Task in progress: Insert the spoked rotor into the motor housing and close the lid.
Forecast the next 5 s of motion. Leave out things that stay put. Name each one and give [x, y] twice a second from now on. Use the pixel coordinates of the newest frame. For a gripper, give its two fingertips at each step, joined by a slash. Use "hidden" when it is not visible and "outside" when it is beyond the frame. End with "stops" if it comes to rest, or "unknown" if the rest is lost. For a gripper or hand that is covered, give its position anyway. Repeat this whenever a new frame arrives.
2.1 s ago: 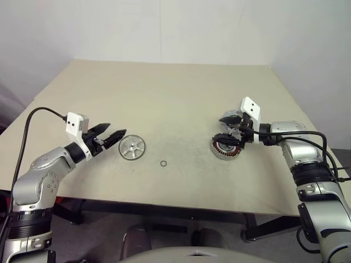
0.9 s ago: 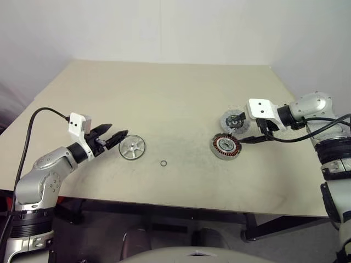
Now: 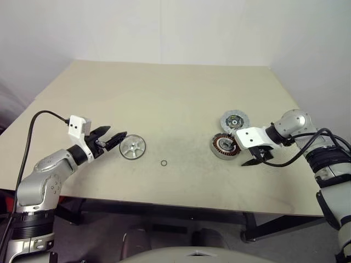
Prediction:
motor housing with copper coils: [225, 147] [223, 146] [223, 146] [223, 146] [222, 145] [216, 143] [195, 135] [183, 131] [175, 129] stops
round gray motor lid: [235, 122] [231, 121] [231, 121] [231, 121] [229, 119] [222, 117] [200, 110] [189, 106] [182, 105] [178, 105] [174, 106]
silver spoked rotor: [132, 147] [130, 148] [130, 148] [130, 148] [129, 148] stops
left gripper: [110, 127]/[127, 133] [110, 128]/[127, 134] [110, 131]/[127, 136] [109, 132]/[126, 138] stops
right gripper: [230, 146]/[241, 165] [226, 144]/[236, 164] [224, 140]/[232, 160] [222, 144]/[231, 162] [223, 145]/[229, 159] [218, 144]/[221, 156] [197, 137]/[199, 148] [184, 133]/[186, 144] [175, 128]/[178, 140] [172, 121]/[175, 137] [170, 114]/[173, 134]

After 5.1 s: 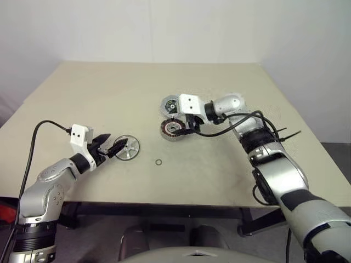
small dark ring washer: [159, 162] [160, 162] [160, 162] [157, 162] [156, 163] [156, 162] [157, 162] [157, 162] [159, 136] [164, 123] [170, 128]
right gripper: [169, 112]/[172, 133] [171, 131]/[169, 146] [169, 151]/[169, 169] [167, 151]/[166, 170] [163, 152]/[162, 171] [159, 155]/[158, 169] [156, 157]/[156, 167] [155, 158]/[154, 164] [157, 132]/[155, 138] [163, 119]/[161, 125] [170, 124]/[168, 129]

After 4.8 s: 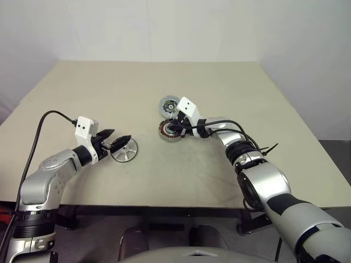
silver spoked rotor: [125, 149] [125, 149] [125, 149] [125, 149] [125, 149] [125, 149] [125, 149] [125, 149] [127, 147] [128, 145] [150, 118]
left gripper: [115, 130]/[131, 136] [115, 129]/[131, 136] [114, 129]/[131, 136] [114, 129]/[131, 136] [114, 129]/[131, 136] [111, 129]/[127, 133] [112, 140]/[121, 137] [123, 146]/[126, 141] [127, 147]/[129, 144] [126, 145]/[128, 142] [146, 118]/[146, 115]
right gripper: [169, 123]/[168, 128] [170, 125]/[168, 130] [170, 124]/[169, 128] [170, 122]/[169, 126] [172, 122]/[171, 126] [170, 123]/[169, 126] [167, 118]/[166, 121] [168, 116]/[167, 118] [169, 113]/[168, 116] [179, 107]/[178, 110] [199, 104]/[198, 106]

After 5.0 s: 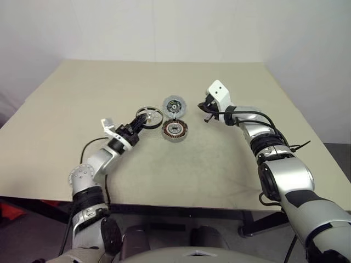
silver spoked rotor: [150, 118] [174, 116] [178, 123] [178, 125] [179, 125] [179, 125] [178, 127] [177, 128] stops
left gripper: [146, 118]/[146, 115] [169, 115]/[170, 111] [175, 122]/[175, 118] [177, 122]/[178, 117] [157, 127]/[159, 117] [146, 129]/[148, 120] [142, 128]/[144, 120] [139, 126]/[141, 120] [135, 123]/[137, 119] [139, 125]/[141, 121] [143, 126]/[144, 123]
right gripper: [199, 104]/[198, 106] [199, 106]/[198, 108] [199, 106]/[198, 108] [200, 105]/[199, 107] [199, 106]/[197, 108] [187, 109]/[186, 111] [182, 112]/[181, 114] [177, 115]/[176, 117] [175, 124]/[174, 127] [176, 127]/[176, 130] [178, 129]/[178, 132]

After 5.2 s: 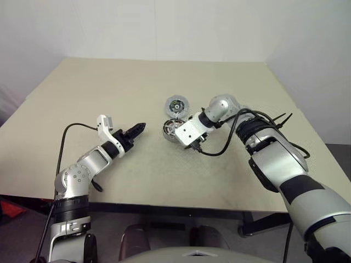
motor housing with copper coils: [176, 131] [174, 130] [172, 129] [172, 129] [172, 129] [172, 130] [174, 131] [177, 132] [176, 133] [172, 132] [168, 132]
round gray motor lid: [177, 107] [175, 106] [173, 105] [172, 105] [172, 105] [173, 106] [179, 108] [184, 110] [188, 112] hidden hidden
silver spoked rotor: [175, 129] [174, 128] [172, 127] [172, 127] [172, 127] [172, 128] [174, 128] [176, 129] [176, 130] [172, 130] [168, 130]
left gripper: [144, 127]/[145, 123] [145, 128]/[146, 124] [146, 130]/[147, 127] [145, 131]/[146, 127] [143, 131]/[144, 128] [143, 132]/[144, 129] [143, 135]/[143, 131] [142, 137]/[143, 133] [141, 139]/[141, 135] [139, 140]/[139, 137] [136, 142]/[136, 138]
right gripper: [178, 130]/[179, 133] [177, 129]/[177, 132] [175, 129]/[176, 132] [175, 128]/[177, 133] [175, 127]/[180, 136] [174, 128]/[180, 138] [177, 131]/[180, 139] [179, 134]/[180, 140] [173, 136]/[172, 141] [160, 134]/[159, 138] [147, 133]/[147, 136]

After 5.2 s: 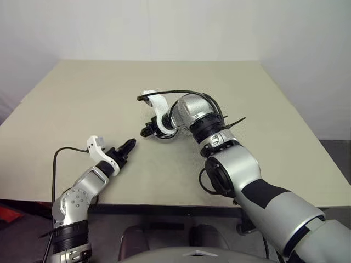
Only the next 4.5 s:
round gray motor lid: hidden [199, 126] [197, 125] [198, 125] [198, 126] [193, 124] [182, 122] [177, 122] [175, 123] [173, 124]
left gripper: [135, 142]/[135, 139] [129, 131]/[130, 127] [133, 129]/[134, 125] [132, 134]/[133, 130] [130, 132]/[131, 129] [130, 133]/[131, 130] [128, 134]/[129, 131] stops
right gripper: [141, 132]/[141, 135] [174, 97]/[173, 100] [223, 97]/[222, 99] [213, 118]/[212, 121] [205, 125]/[204, 128] [198, 123]/[198, 126] [183, 126]/[183, 128] [174, 126]/[174, 129] [174, 120]/[174, 122] [174, 114]/[174, 116]

